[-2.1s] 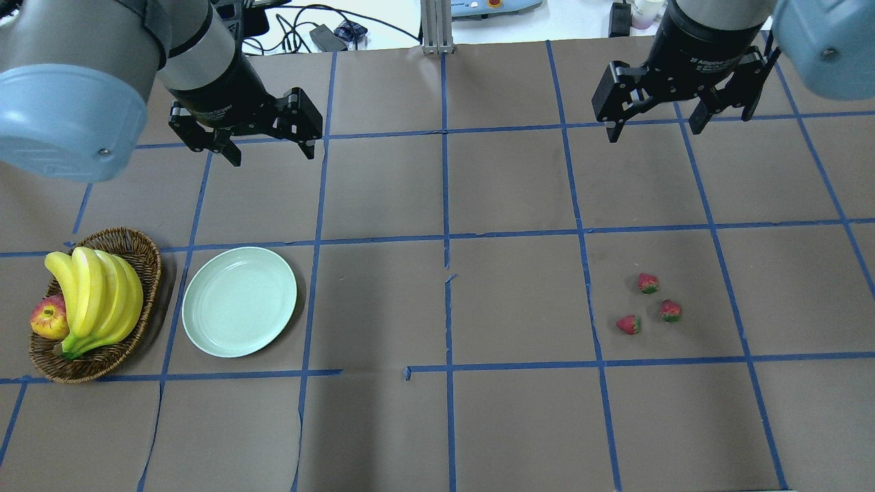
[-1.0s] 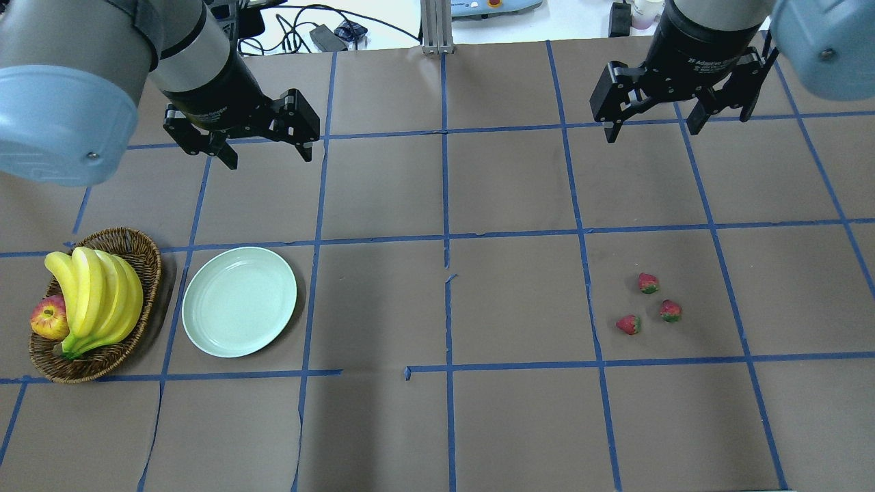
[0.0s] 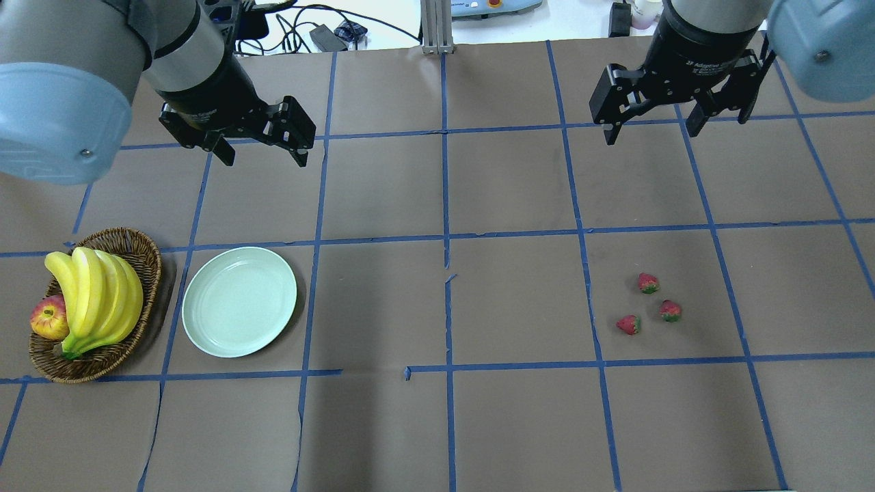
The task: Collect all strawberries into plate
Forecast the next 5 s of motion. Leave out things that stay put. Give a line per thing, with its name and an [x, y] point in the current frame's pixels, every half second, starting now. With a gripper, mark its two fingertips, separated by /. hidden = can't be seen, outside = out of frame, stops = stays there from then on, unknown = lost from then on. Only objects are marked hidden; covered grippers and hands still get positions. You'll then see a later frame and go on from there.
red strawberry: [629, 324] [629, 324] [629, 324] [629, 324] [629, 324] [626, 316] [566, 286] [483, 273] [458, 294] [434, 315] [417, 329]
robot's left gripper: [235, 160]/[302, 159] [234, 172]/[300, 175] [236, 179]/[302, 182] stops
robot's right gripper: [611, 138]/[686, 131] [609, 159]/[678, 152] [608, 245]/[665, 239] [601, 305]/[656, 306] [601, 321]/[651, 319] [617, 320]/[637, 319] [574, 278]/[595, 280] [443, 272]/[462, 276] [406, 312]/[425, 315] [405, 321]/[448, 324] [482, 250]/[532, 258]

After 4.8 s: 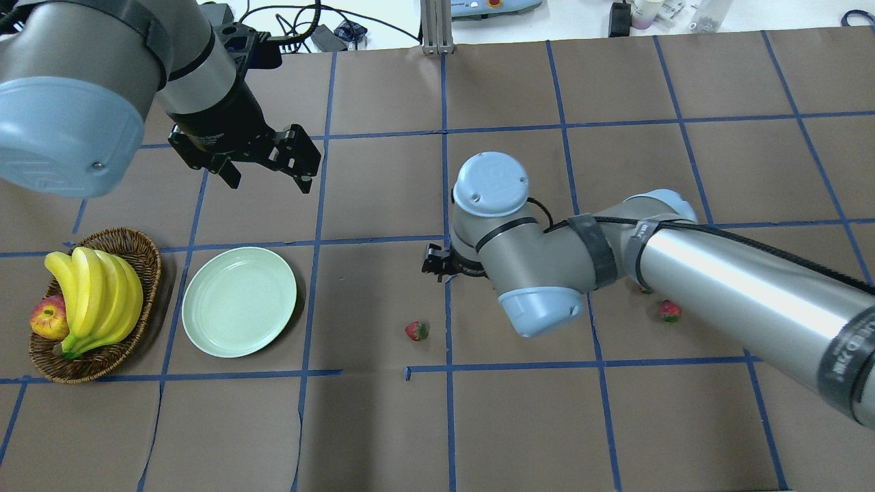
red strawberry: [648, 283] [648, 283] [648, 283] [648, 283] [648, 283] [615, 263] [532, 247] [437, 256] [417, 275] stops
robot's right gripper: [448, 272]/[498, 279] [547, 241]/[599, 242] [616, 260]/[666, 252] [621, 283]/[668, 273] [635, 289]/[662, 282] [626, 264]/[643, 262] [521, 242]/[538, 243] [428, 254]/[445, 258] [409, 273]/[435, 277] [438, 249]/[485, 256] [558, 236]/[610, 237]

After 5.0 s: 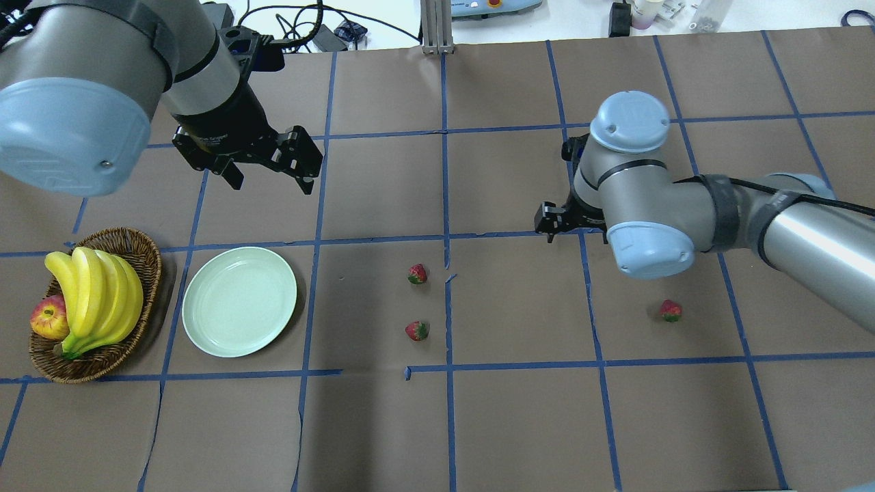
red strawberry: [670, 310] [670, 310] [670, 310] [670, 308] [649, 286] [540, 248] [426, 264] [378, 294] [371, 295] stops
robot's right gripper: [552, 235]/[603, 237] [631, 278]/[682, 273] [643, 304]/[694, 297] [654, 317]/[679, 313] [641, 293]/[660, 292] [530, 250]/[549, 252] [418, 264]/[436, 269] [376, 293]/[394, 297] [361, 288]/[400, 296] [449, 229]/[503, 236] [576, 197]/[638, 192]

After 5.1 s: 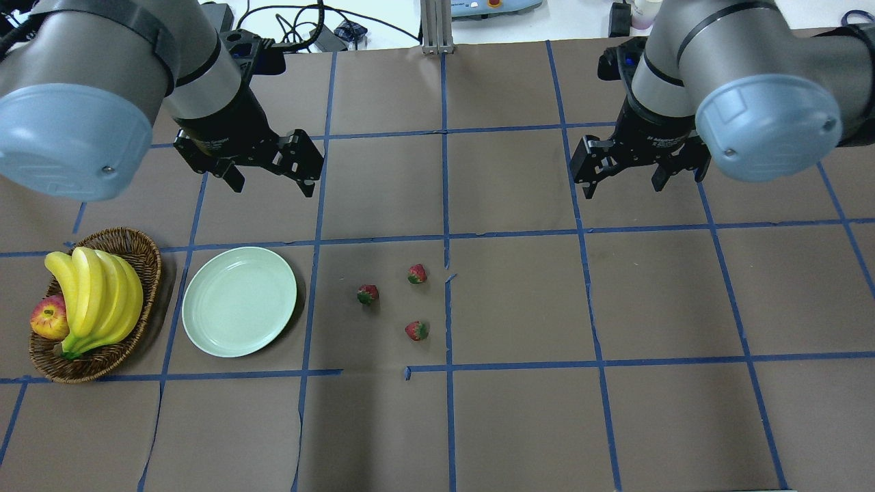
red strawberry: [368, 294] [368, 294] [368, 294] [368, 294] [368, 294] [364, 285] [314, 283] [251, 283] [216, 286] [214, 284] hidden
robot's left gripper: [244, 188]/[309, 191] [247, 191]/[311, 194] [298, 213]/[354, 215] [335, 258]/[385, 261] [345, 291]/[384, 293] [357, 292]/[373, 293] [315, 261]/[332, 263] [244, 283]/[261, 286] [235, 275]/[279, 282] [320, 248]/[372, 247] [379, 265]/[425, 263]
robot's right gripper: [588, 192]/[652, 186] [610, 146]/[681, 138] stops

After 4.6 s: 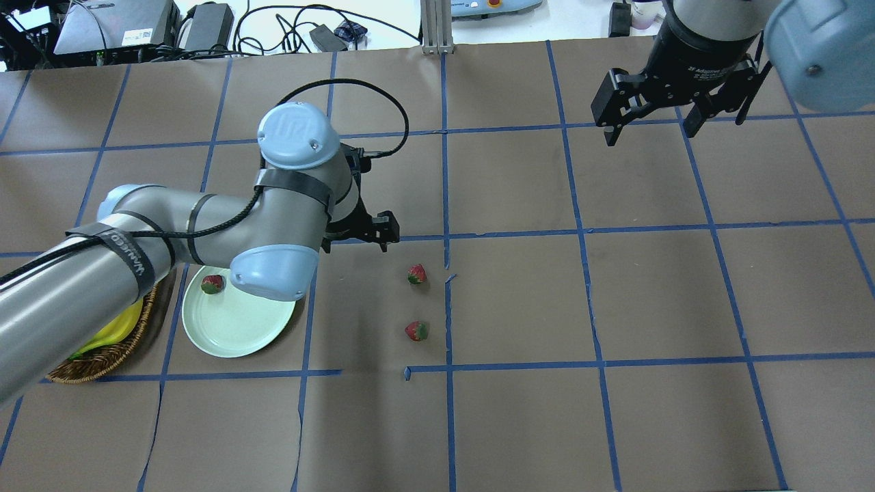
red strawberry: [417, 329] [417, 329] [417, 329] [417, 329] [417, 329] [417, 329] [417, 329] [417, 329] [417, 329] [399, 321] [349, 308]
red strawberry: [417, 275] [417, 275] [415, 274] [384, 263] [283, 272] [247, 302] [222, 335] hidden hidden hidden [220, 338]
robot's left gripper: [331, 248]/[382, 246] [382, 267]/[427, 266] [400, 272]/[426, 272] [376, 263]/[393, 264] [279, 267]/[297, 270] [225, 300]/[250, 305] [276, 274]/[327, 279] [360, 298]/[412, 300] [388, 319]/[436, 320] [401, 323]/[424, 324] [340, 297]/[359, 299]

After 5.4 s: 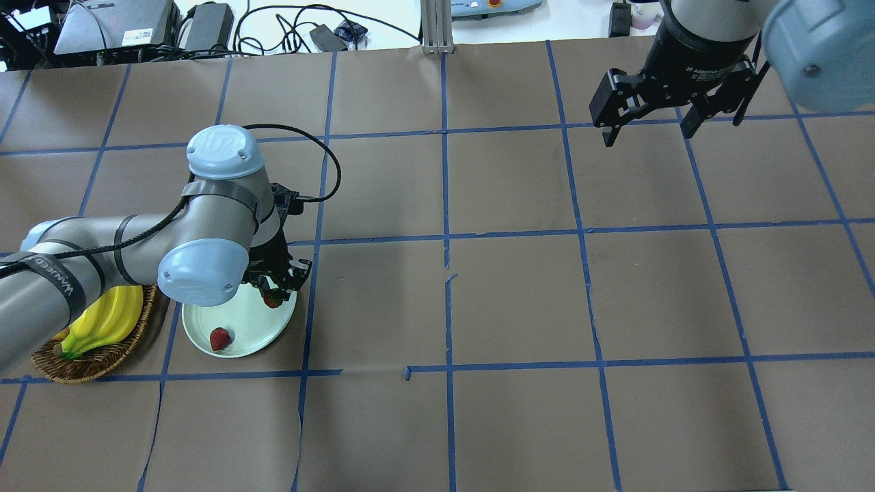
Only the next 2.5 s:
red strawberry: [273, 297] [261, 312] stops
robot's left gripper: [270, 293]/[288, 295] [234, 289]/[278, 293] [199, 223]/[257, 228] [162, 146]/[230, 150] [167, 138]/[237, 134] [181, 148]/[251, 140]

